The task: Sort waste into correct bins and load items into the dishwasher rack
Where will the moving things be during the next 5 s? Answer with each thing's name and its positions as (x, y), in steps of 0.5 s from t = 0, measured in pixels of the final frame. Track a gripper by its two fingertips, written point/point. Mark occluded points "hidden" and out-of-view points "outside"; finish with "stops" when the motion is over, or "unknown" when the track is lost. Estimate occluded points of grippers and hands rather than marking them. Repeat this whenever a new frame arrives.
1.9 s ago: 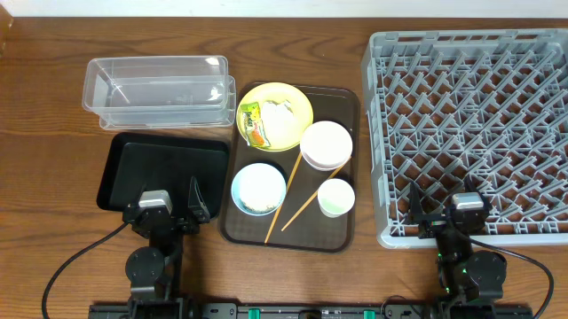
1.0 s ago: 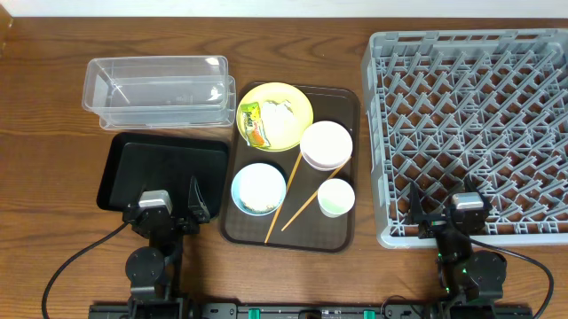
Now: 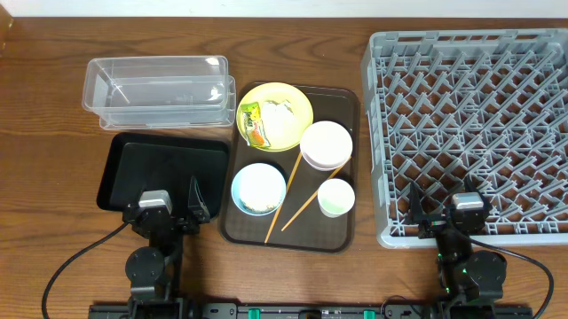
robot's left gripper: (147, 184)/(193, 179) (147, 184)/(193, 179) (147, 184)/(193, 179) (147, 184)/(193, 179) (146, 184)/(191, 178) (153, 173)/(196, 164) (178, 160)/(217, 155) (177, 128)/(217, 123) (195, 100)/(237, 98) (211, 107)/(251, 106) (223, 87)/(263, 88)
robot's right gripper: (413, 183)/(462, 178) (413, 183)/(462, 178) (413, 183)/(462, 178) (413, 183)/(462, 178) (413, 183)/(462, 178) (413, 183)/(462, 178) (413, 183)/(463, 178) (415, 181)/(465, 177) (434, 135)/(491, 133) (413, 117)/(463, 107) (406, 109)/(453, 97)

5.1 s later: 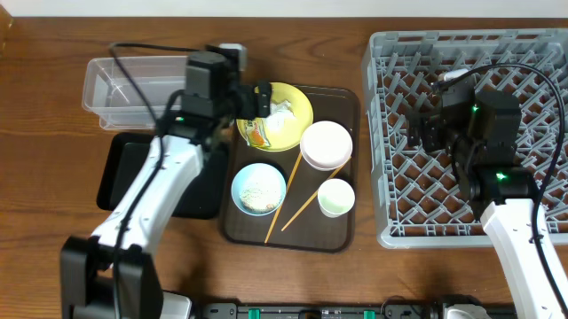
crumpled white napkin: (278, 116) (280, 115) (282, 113) (285, 112) (275, 100) (222, 63) (203, 103) stops
robot's left gripper: (233, 85)/(273, 88) (261, 106)/(296, 111) (263, 117)/(297, 123) (276, 117)/(283, 119) (277, 112)/(278, 112) (202, 74)/(203, 74) (174, 77)/(204, 72) (235, 105)/(264, 107) (239, 130)/(264, 131) (242, 132)/(264, 133) (247, 132)/(259, 132)

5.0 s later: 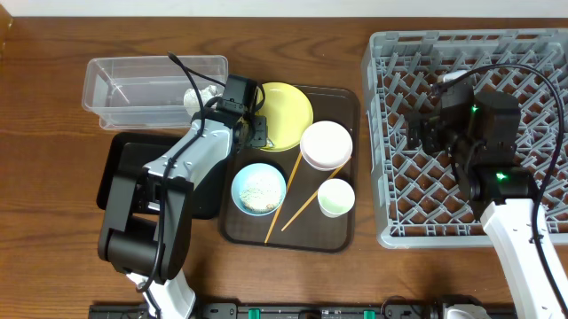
green and yellow snack wrapper: (257, 127) (259, 130) (262, 127) (245, 102) (182, 68) (182, 82) hidden (177, 86) stops
robot's left gripper: (247, 132)/(259, 132) (247, 134)/(260, 135) (254, 131)/(255, 131) (235, 93)/(236, 93) (162, 75)/(163, 75) (159, 79)/(176, 73) (214, 131)/(238, 131) (260, 156)/(285, 165) (269, 180)/(291, 191) (275, 186)/(286, 191) (274, 182)/(285, 188)

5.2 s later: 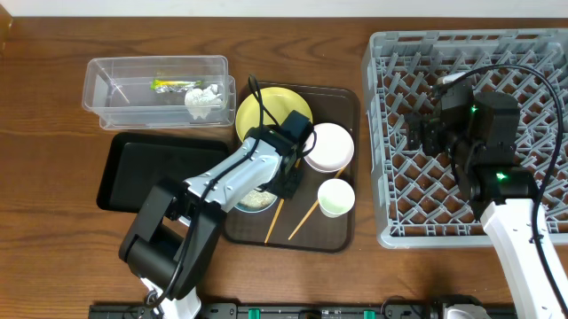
light blue bowl: (253, 187) (253, 187) (255, 182) (257, 175) hidden (181, 146) (171, 150) (171, 139) (171, 140) (170, 146) (170, 140)
leftover rice: (255, 191) (255, 190) (257, 190) hidden hidden (180, 153) (162, 171) (169, 175) stops
robot's left gripper: (272, 184)/(282, 189) (271, 181)/(284, 188) (278, 184)/(285, 189) (277, 183)/(278, 184) (261, 153)/(262, 153) (193, 137)/(194, 137) (171, 134)/(171, 134) (166, 127)/(165, 127) stops

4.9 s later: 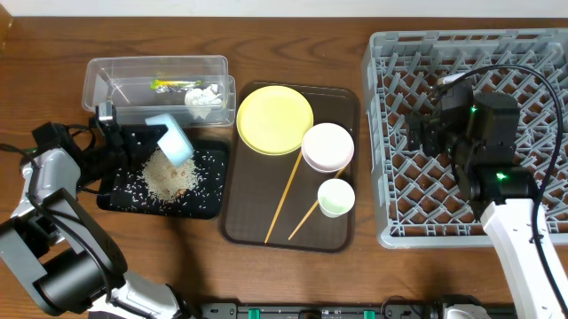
light blue bowl: (170, 140) (169, 138) (194, 118) (213, 102) hidden hidden hidden (276, 117) stops
pale green cup: (335, 198) (335, 198) (335, 198) (335, 198) (335, 198) (335, 198) (335, 198) (335, 198) (331, 198) (310, 152) (289, 61)
robot's left gripper: (166, 129)/(166, 128) (165, 128)/(164, 127) (192, 123)/(192, 123) (246, 94)/(247, 94) (283, 103)/(284, 103) (274, 122)/(288, 125) (262, 133)/(285, 142) (294, 159)/(314, 173) (310, 184)/(324, 196) (308, 165)/(309, 166) (267, 49)/(268, 49)
robot's right gripper: (406, 115)/(453, 103) (406, 115)/(453, 103) (406, 116)/(453, 104) (406, 116)/(453, 104) (406, 117)/(453, 105) (406, 117)/(453, 105) (406, 117)/(453, 105) (406, 117)/(453, 106) (406, 117)/(453, 106) (406, 115)/(453, 104) (391, 89)/(437, 68)

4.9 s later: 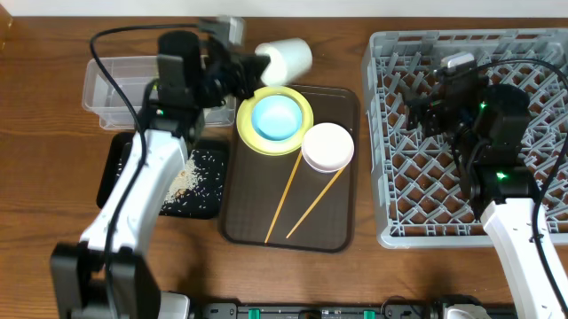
pale green cup: (283, 61) (314, 61) (342, 93) (349, 97) (353, 97) (354, 97) (369, 92) (393, 85) (426, 61) (462, 65) (482, 68)
robot's left gripper: (267, 57)/(268, 57) (304, 62)/(305, 62) (332, 92)/(332, 92) (339, 96)/(339, 96) (345, 98)/(345, 98) (347, 99)/(347, 99) (326, 86)/(327, 88) (277, 62)/(280, 64) (267, 59)/(272, 59) (233, 93)/(244, 90) (179, 114)/(199, 109)
robot's right gripper: (401, 88)/(449, 72) (354, 112)/(375, 67) (353, 123)/(363, 74) (354, 121)/(362, 78) (355, 120)/(360, 82) (355, 116)/(360, 85) (368, 109)/(376, 84) (390, 96)/(405, 83) (421, 71)/(443, 66) (457, 79)/(486, 78) (470, 71)/(500, 74)

